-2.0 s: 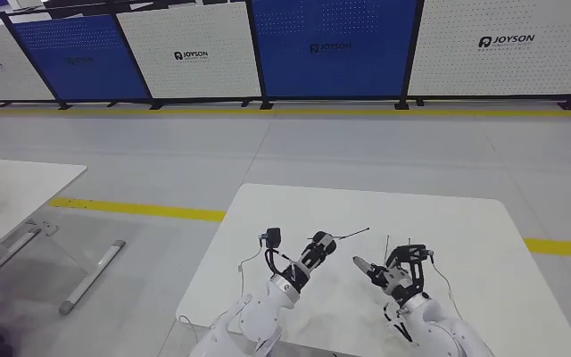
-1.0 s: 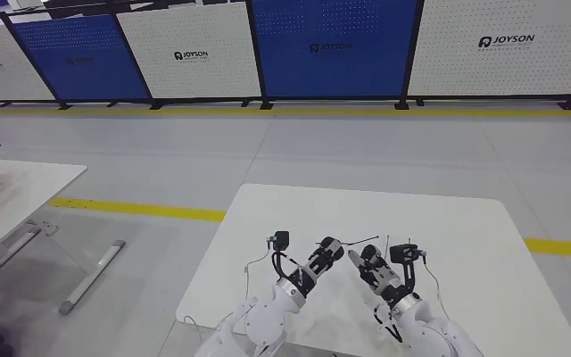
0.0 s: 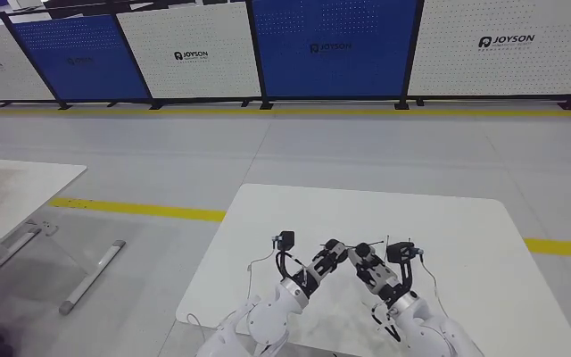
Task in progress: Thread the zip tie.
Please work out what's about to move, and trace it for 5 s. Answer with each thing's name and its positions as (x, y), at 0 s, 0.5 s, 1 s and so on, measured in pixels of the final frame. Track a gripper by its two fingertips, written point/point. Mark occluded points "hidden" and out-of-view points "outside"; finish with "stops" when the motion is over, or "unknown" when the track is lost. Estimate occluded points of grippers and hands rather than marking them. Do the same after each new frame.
robot's right gripper: (345, 250)/(356, 246) (351, 247)/(351, 247) (349, 251)/(350, 251) (350, 253)/(360, 250) (360, 251)/(369, 249) (363, 246)/(367, 245) (364, 247)/(364, 247) (360, 249)/(368, 247) (356, 256)/(370, 253) (350, 253)/(363, 250) (350, 250)/(359, 248)

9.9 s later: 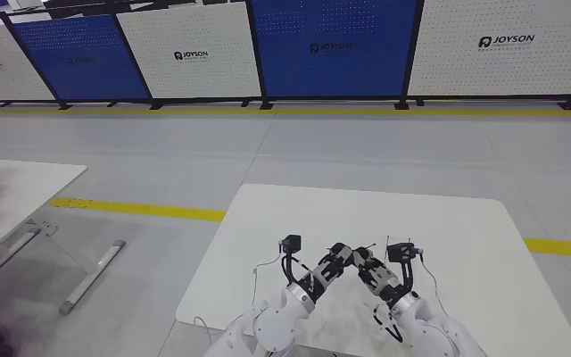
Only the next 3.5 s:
black zip tie: (353, 250) (352, 250) (346, 247) (341, 245) (335, 242) (335, 241) (333, 236) (330, 230)
robot's left gripper: (350, 245)/(350, 245) (351, 245)/(351, 245) (351, 245)/(352, 245) (350, 246)/(350, 246) (339, 236)/(339, 236) (343, 239)/(344, 239) (334, 224)/(334, 223) unknown
robot's right gripper: (351, 251)/(351, 251) (349, 253)/(349, 253) (348, 255)/(348, 255) (346, 256)/(347, 255) (370, 251)/(392, 249) (423, 248)/(441, 252) (455, 238)/(464, 248) unknown

